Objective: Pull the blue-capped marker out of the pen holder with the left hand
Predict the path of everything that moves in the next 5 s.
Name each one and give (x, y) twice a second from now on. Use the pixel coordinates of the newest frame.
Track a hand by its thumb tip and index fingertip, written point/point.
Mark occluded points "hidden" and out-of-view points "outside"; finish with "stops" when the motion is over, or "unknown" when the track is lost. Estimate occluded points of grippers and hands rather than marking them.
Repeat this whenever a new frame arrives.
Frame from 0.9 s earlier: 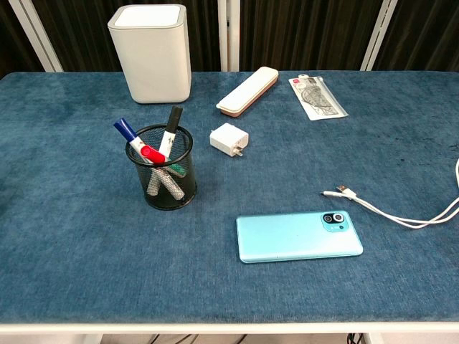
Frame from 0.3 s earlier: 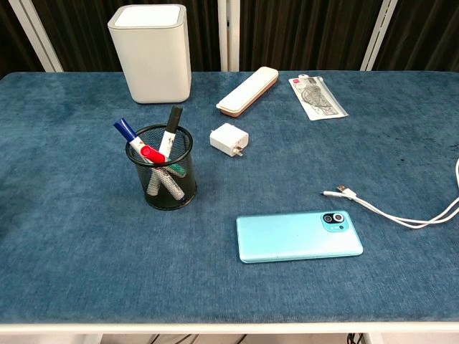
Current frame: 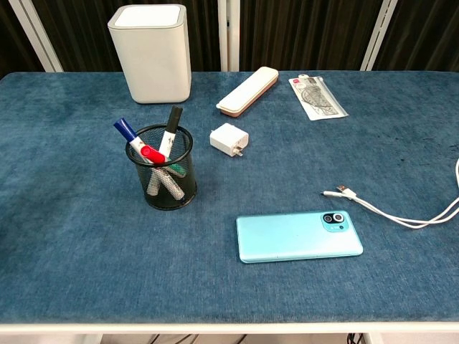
blue-capped marker: (151, 161) (151, 161) (151, 161) (151, 161) (151, 161) (151, 160) (150, 154) (140, 124) (93, 61) (82, 89) (99, 154)
red-capped marker: (164, 161) (164, 161) (164, 161) (164, 161) (164, 161) (165, 161) (173, 154) (178, 140) (179, 141) (169, 154) (161, 161)
left robot hand: outside (47, 138)/(90, 78) (82, 140)/(119, 94) (108, 145)/(137, 112) (120, 145)/(137, 122) (127, 143)/(133, 127) (130, 138)/(129, 125) (119, 110)/(116, 95) (69, 46)/(63, 28) (63, 68)/(62, 55) (42, 86)/(45, 36)

